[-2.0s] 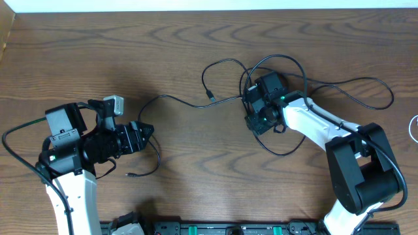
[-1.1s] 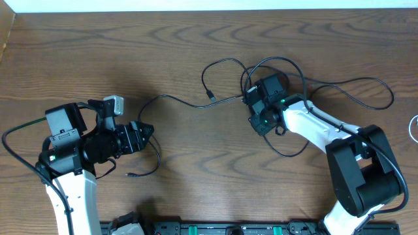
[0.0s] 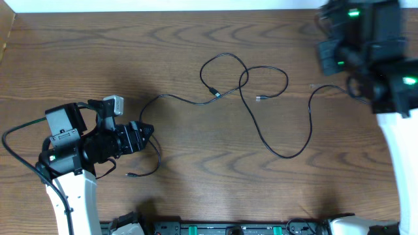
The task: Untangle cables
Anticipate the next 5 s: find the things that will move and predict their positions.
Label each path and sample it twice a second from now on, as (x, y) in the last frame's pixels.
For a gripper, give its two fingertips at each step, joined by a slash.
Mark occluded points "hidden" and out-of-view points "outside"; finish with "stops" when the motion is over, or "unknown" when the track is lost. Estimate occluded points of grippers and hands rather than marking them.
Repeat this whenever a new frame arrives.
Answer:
long black USB cable: (310, 106) (310, 106) (313, 106) (323, 102) (323, 102) (323, 102) (323, 102) (323, 102) (348, 81) (376, 82) (383, 95)
robot's right gripper: (332, 40)/(332, 40) outside outside outside (327, 77)/(357, 87) (271, 127)/(297, 118) (260, 147)/(274, 136) (261, 140)/(261, 140) (309, 68)/(309, 68) outside outside

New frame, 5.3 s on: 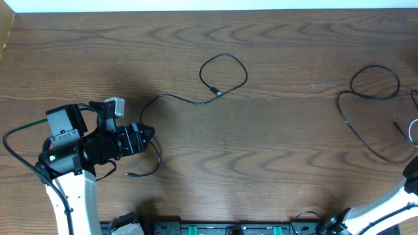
long black USB cable: (379, 101) (379, 101) (379, 101) (380, 101) (389, 103) (404, 106) (410, 116) (405, 110) stops
white cable: (413, 133) (414, 135) (414, 135) (414, 135) hidden (415, 138) (415, 139) (416, 142) hidden (416, 142) (416, 142)
robot's left gripper: (137, 131)/(153, 129) (137, 131)/(153, 129) (137, 132)/(153, 130) (138, 132)/(153, 130) (138, 132)/(153, 130) (138, 133)/(153, 131) (138, 133)/(154, 131) (138, 133)/(153, 131) (132, 133)/(149, 131) (107, 130)/(126, 121) (102, 139)/(121, 128)
robot's right gripper: outside (386, 73)/(410, 97) (337, 88)/(372, 90) (336, 113)/(357, 113) (354, 108)/(354, 108) outside outside outside (299, 73)/(325, 70) (224, 102)/(241, 79) (211, 120)/(220, 97)

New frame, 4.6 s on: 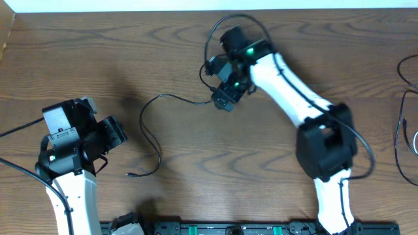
short black USB cable: (187, 101) (184, 98) (180, 93) (180, 93) (180, 93) (180, 93) (180, 93) (180, 93) (180, 93) (180, 93) (190, 88)
robot's right gripper: (218, 107)/(234, 85) (209, 118)/(217, 96) (177, 108)/(193, 90) (192, 102)/(219, 93) (201, 83)/(228, 85) (202, 81)/(223, 88) (221, 92)/(236, 95) (197, 114)/(220, 101) (177, 168)/(183, 141) (155, 173)/(163, 146) (154, 162)/(158, 157)

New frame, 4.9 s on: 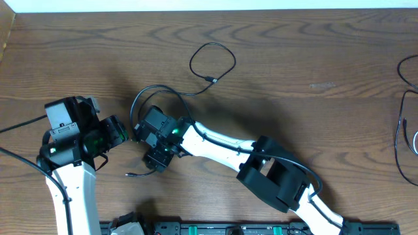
short black USB cable: (180, 93) (220, 72) (261, 51) (314, 51) (368, 53) (393, 58) (396, 62) stops
robot's right gripper: (150, 166)/(160, 150) (166, 159)/(166, 159) (283, 70)/(283, 70) outside outside outside outside outside outside outside outside

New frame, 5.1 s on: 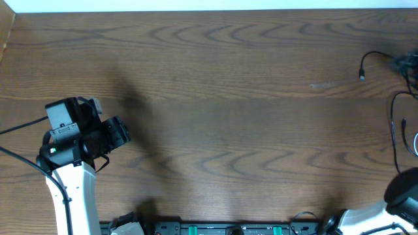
short black USB cable: (396, 63) (396, 63) (396, 63) (396, 63) (396, 63) (396, 63) (396, 63) (402, 72) (412, 90) stops
long black USB cable: (401, 113) (401, 113) (401, 113) (401, 113) (401, 113) (401, 113) (401, 113) (403, 118) (407, 121) (402, 94) (402, 93)
robot's right gripper: (392, 62)/(414, 81) (367, 62)/(367, 62) (370, 49)/(370, 49) (355, 52)/(357, 53) (346, 59)/(376, 68) (360, 52)/(387, 59) (351, 64)/(378, 72) (367, 76)/(367, 76) outside outside (396, 91)/(405, 105)

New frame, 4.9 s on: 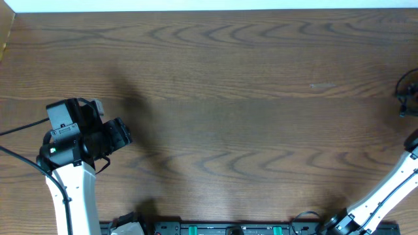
long black USB cable: (402, 93) (402, 93) (402, 93) (402, 93) (402, 93) (402, 93) (402, 93) (402, 93) (401, 91) (400, 82) (401, 73)
robot's right gripper: (397, 96)/(407, 110) (391, 67)/(402, 75) (381, 78)/(398, 85) (408, 114)/outside (397, 163)/(399, 170) outside outside outside outside outside (407, 114)/(411, 130)

